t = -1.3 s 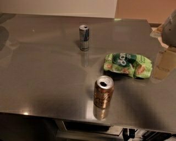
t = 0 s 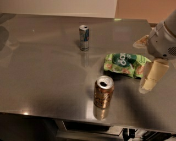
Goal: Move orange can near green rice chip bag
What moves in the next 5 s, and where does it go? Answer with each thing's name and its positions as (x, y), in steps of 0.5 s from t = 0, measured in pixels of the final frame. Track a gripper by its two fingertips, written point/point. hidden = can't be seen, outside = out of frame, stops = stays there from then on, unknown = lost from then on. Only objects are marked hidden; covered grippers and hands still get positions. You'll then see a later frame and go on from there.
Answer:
orange can: (104, 92) (104, 92) (104, 92) (104, 92) (104, 92) (104, 91) (108, 87) (118, 80) (126, 75) (127, 74) (129, 72)
robot gripper: (133, 45)/(142, 91) (121, 53)/(132, 100) (108, 61)/(122, 109) (102, 64)/(116, 113) (98, 70)/(109, 110) (98, 74)/(105, 101) (103, 72)/(108, 95) (113, 66)/(117, 86) (121, 62)/(124, 79) (123, 62)/(125, 78) (125, 61)/(126, 75)

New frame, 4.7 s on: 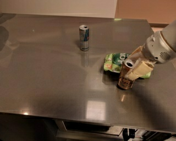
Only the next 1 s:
orange can: (128, 74) (130, 73) (133, 73)
robot gripper: (124, 62)/(126, 77) (126, 58)/(127, 77) (130, 52)/(128, 81)

